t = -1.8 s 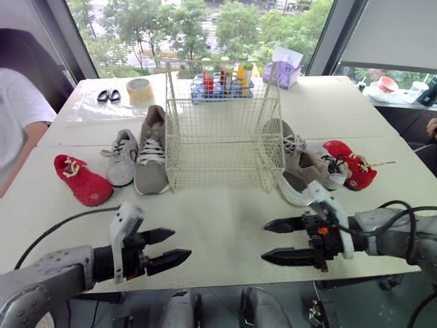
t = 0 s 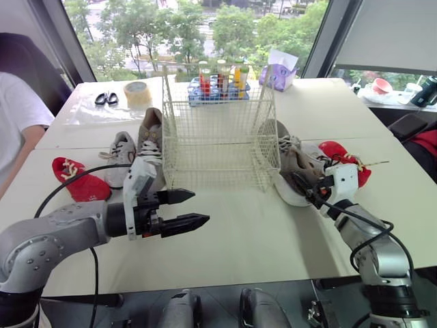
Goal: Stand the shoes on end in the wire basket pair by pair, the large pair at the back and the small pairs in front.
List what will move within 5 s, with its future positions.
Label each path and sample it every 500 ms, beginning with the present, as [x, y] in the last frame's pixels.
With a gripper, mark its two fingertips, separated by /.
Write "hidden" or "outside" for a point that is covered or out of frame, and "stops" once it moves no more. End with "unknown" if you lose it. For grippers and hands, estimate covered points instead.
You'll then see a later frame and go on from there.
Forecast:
large grey sneaker: [289, 163] [305, 152] [348, 14] [270, 28] [207, 41] [209, 39] [204, 24] [199, 19] [200, 23] [218, 32] [233, 32]
small white shoe: [120, 159] [120, 159] [112, 163] [112, 163] [112, 163] [112, 163] hidden hidden hidden hidden hidden
white wire basket: [223, 134] [223, 134] [214, 134] stops
left gripper: [195, 194]/[210, 217] [194, 180]/[206, 200] [163, 94]/[171, 94] [150, 51]/[151, 42] [143, 23]/[139, 8] [152, 47]/[148, 34] [159, 33]/[153, 19] [160, 30]/[154, 15] [158, 40]/[153, 26] [167, 53]/[162, 39] [177, 82]/[179, 75]
right gripper: [305, 169]/[292, 174] [313, 137]/[305, 131] [386, 0]/[376, 3] [321, 0]/[313, 2] [267, 0]/[260, 1] [332, 0]/[322, 3] [285, 34]/[278, 25] [253, 44]/[248, 27] [246, 41]/[240, 24] [246, 33]/[240, 15] [262, 20]/[259, 6]

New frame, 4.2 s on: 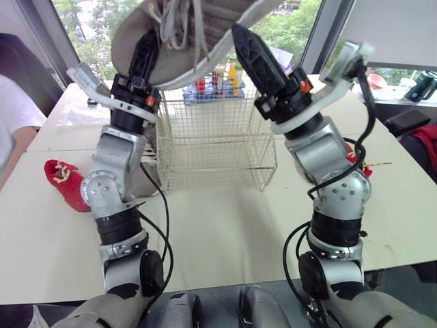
large grey sneaker: [201, 24] [229, 38] [236, 29] [242, 20] [259, 38] [240, 68] [249, 66] [249, 75] [249, 80] [248, 82] [253, 82]
left gripper: [158, 44]/[153, 30] [173, 59]/[169, 45] [180, 97]/[186, 96] [186, 136]/[203, 146] [156, 141]/[172, 157] [154, 143]/[171, 158] [157, 145]/[175, 158] [159, 147]/[176, 160] [145, 127]/[158, 135] [126, 100]/[135, 104] [143, 119]/[146, 123]
right gripper: [242, 42]/[234, 25] [249, 27]/[244, 9] [271, 15]/[269, 4] [294, 3]/[294, 0] [270, 19]/[257, 33] [242, 42]/[230, 72] [259, 42]/[249, 71] [278, 55]/[262, 89] [282, 81]/[276, 116] [283, 108]/[290, 144] [262, 138]/[262, 174]

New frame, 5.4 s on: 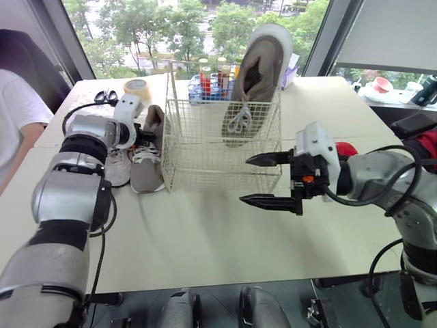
large grey sneaker: [257, 83] [264, 78] stops
large grey sneaker: [149, 152] [113, 60] [188, 3] [207, 29] [206, 46] [197, 74] [197, 74] [197, 74] [197, 75] [197, 78] [198, 80]
white wire basket: [222, 135] [223, 131] [223, 131] [223, 131] [223, 131] [223, 131] [223, 131] [223, 131] [226, 132] [232, 133] [237, 134]
left gripper: [157, 134]/[154, 138] [96, 46]/[104, 52] outside [191, 3]/[199, 1] [188, 24]/[206, 42] [165, 38]/[196, 68] [154, 88]/[178, 115] [160, 142]/[174, 172] [168, 165]/[179, 198] [172, 167]/[183, 199] [176, 168]/[187, 200]
right gripper: [245, 161]/[239, 198] [264, 118]/[255, 150] [279, 105]/[266, 133] [300, 98]/[283, 124] [292, 100]/[275, 124] [270, 115]/[256, 140] [254, 137]/[246, 169] [246, 157]/[243, 182] [251, 165]/[253, 185] [263, 166]/[267, 190] [274, 167]/[282, 194]

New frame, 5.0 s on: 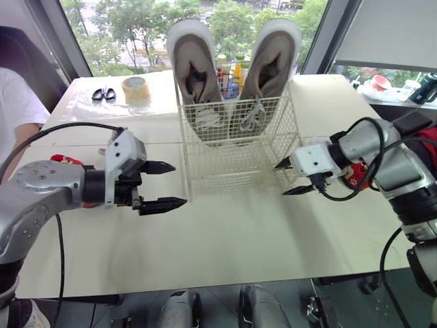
large grey sneaker: [266, 80] [266, 80] [263, 83] [263, 83] [263, 83] [257, 82] stops
large grey sneaker: [198, 80] [198, 80] [197, 84] [197, 84] [197, 84] [191, 84] stops
small white shoe: [323, 163] [323, 163] [320, 162] [320, 162] [320, 161] [316, 153] hidden [231, 10] [224, 9] [213, 8] [202, 6]
left gripper: [176, 168]/[187, 200] [194, 145]/[208, 171] [218, 191]/[234, 222] [216, 198]/[230, 230] [211, 196]/[226, 227] [202, 189]/[216, 219] [160, 102]/[163, 107] [140, 26]/[126, 14] [147, 12]/[129, 0] [152, 11]/[139, 0] [157, 10]/[150, 0]
right gripper: [274, 167]/[282, 194] [331, 58]/[313, 86] [359, 163]/[330, 169] [346, 182]/[319, 187] [335, 172]/[309, 175] [324, 159]/[304, 160] [376, 62]/[363, 62] [331, 8]/[312, 23] [273, 15]/[254, 30] [266, 18]/[260, 16] [259, 20]/[265, 3]

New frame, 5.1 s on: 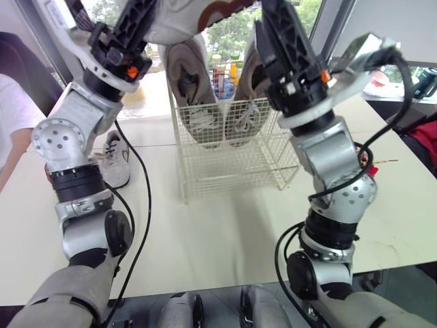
small white shoe: [199, 5] [200, 15] [211, 22] [219, 37] [217, 49] [214, 62] [237, 70] [276, 75] [272, 104] [265, 113] [266, 114]
left gripper: [158, 10]/[152, 0] [169, 16]/[165, 1] [183, 24]/[181, 9] [192, 45]/[192, 33] [183, 73]/[189, 69] [174, 100]/[185, 105] [173, 120]/[184, 131] [176, 135]/[186, 151] [183, 153]/[194, 174] [188, 163]/[200, 185] [171, 159]/[182, 178]
right gripper: [258, 20]/[266, 0] [263, 6]/[267, 0] [265, 7]/[273, 0] [270, 6]/[275, 1] [254, 8]/[250, 6] [237, 10]/[226, 10] [247, 18]/[235, 27] [273, 30]/[266, 51] [259, 80]/[257, 101] [253, 93]/[253, 121] [253, 111]/[256, 144]

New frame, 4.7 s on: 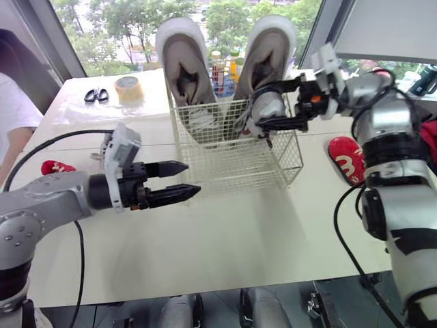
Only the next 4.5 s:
large grey sneaker: [262, 79] [264, 79] [266, 80] [268, 80] stops
large grey sneaker: [189, 81] [192, 81] [195, 81] [197, 81] stops
small white shoe: [114, 162] [116, 161] [117, 160] [119, 159] [116, 150] [104, 106] [113, 69] [208, 55] [237, 86] [229, 98]
white wire basket: [233, 135] [235, 135] [238, 136] [240, 136] stops
left gripper: [189, 166]/[201, 188] [159, 155]/[168, 171] [130, 144]/[136, 153] [108, 136]/[112, 141] [115, 135]/[118, 142] [93, 93]/[102, 106] [96, 56]/[107, 71] [191, 34]/[197, 41] [224, 72]/[231, 75] [217, 91]/[225, 96]
right gripper: [254, 93]/[255, 124] [252, 122]/[257, 158] [250, 152]/[260, 193] [248, 175]/[261, 220] [247, 168]/[258, 216] [248, 157]/[256, 201] [250, 148]/[254, 187] [255, 143]/[255, 178] [261, 152]/[258, 185] [262, 150]/[257, 183]

